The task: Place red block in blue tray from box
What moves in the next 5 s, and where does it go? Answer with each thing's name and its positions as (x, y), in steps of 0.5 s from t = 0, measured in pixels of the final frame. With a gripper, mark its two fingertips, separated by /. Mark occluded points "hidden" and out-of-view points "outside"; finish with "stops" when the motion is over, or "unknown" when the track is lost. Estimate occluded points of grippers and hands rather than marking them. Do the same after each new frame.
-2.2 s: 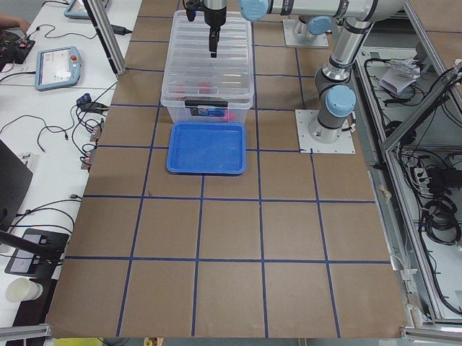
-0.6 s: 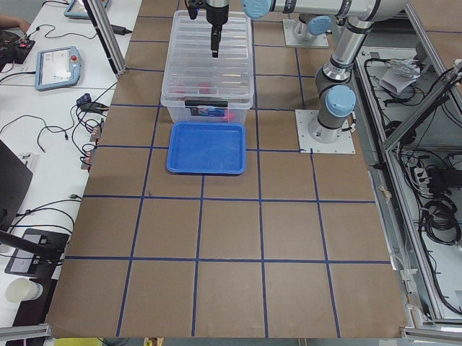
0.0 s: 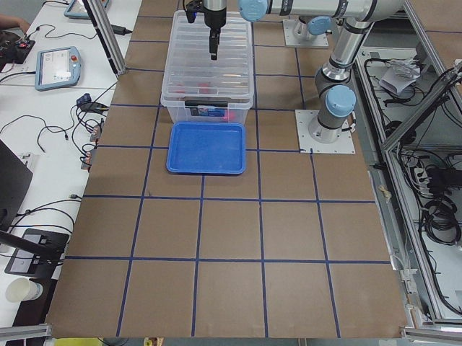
clear ribbed plastic lid: (209, 55) (209, 54) (209, 51) (209, 47) (210, 42) (211, 36) (211, 32) stops
robot's left gripper: (214, 60)/(217, 46) (216, 59)/(218, 45) (219, 54)/(223, 40) (218, 55)/(223, 41) (218, 54)/(222, 41) (215, 60)/(215, 46) (211, 67)/(211, 53) (209, 73)/(209, 59) (206, 81)/(205, 67) (204, 87)/(202, 73) (206, 95)/(203, 81)
robot's right gripper: (210, 12)/(209, 0) (211, 16)/(211, 4) (213, 16)/(212, 4) (213, 12)/outside (212, 6)/outside (212, 2)/outside outside outside outside outside outside

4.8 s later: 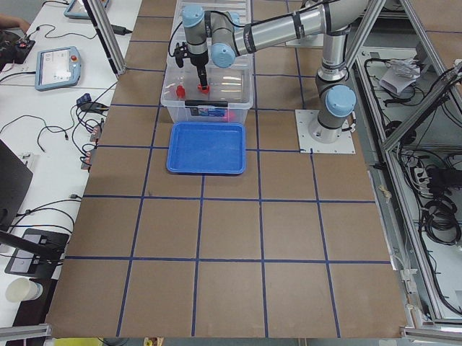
red block: hidden hidden hidden hidden hidden hidden hidden (198, 81) (198, 103) (198, 125) (205, 139)
robot's left gripper: (205, 90)/(202, 77) (209, 98)/(204, 85) (211, 106)/(207, 93) (213, 111)/(208, 98) (215, 113)/(210, 102) (212, 110)/(210, 105) (205, 96)/(203, 91) (204, 74)/(202, 69) (200, 92)/(202, 87) (203, 129)/(204, 122) (208, 145)/(209, 139)

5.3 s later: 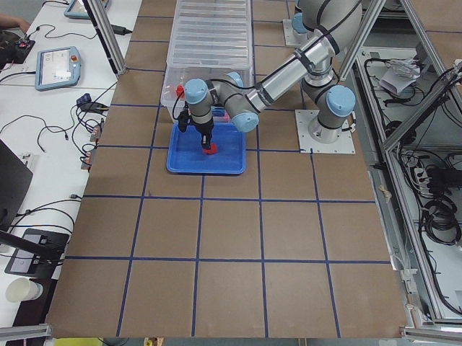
clear ribbed plastic lid: (212, 30) (211, 34) (211, 39) (210, 48) (209, 55) stops
robot's left gripper: (209, 147)/(210, 140) (208, 134)/(208, 117) (209, 88)/(209, 73) (218, 60)/(219, 46) (220, 55)/(220, 41) stops
robot's right gripper: outside outside (217, 4)/outside (216, 12)/(214, 2) (213, 6)/outside outside stops

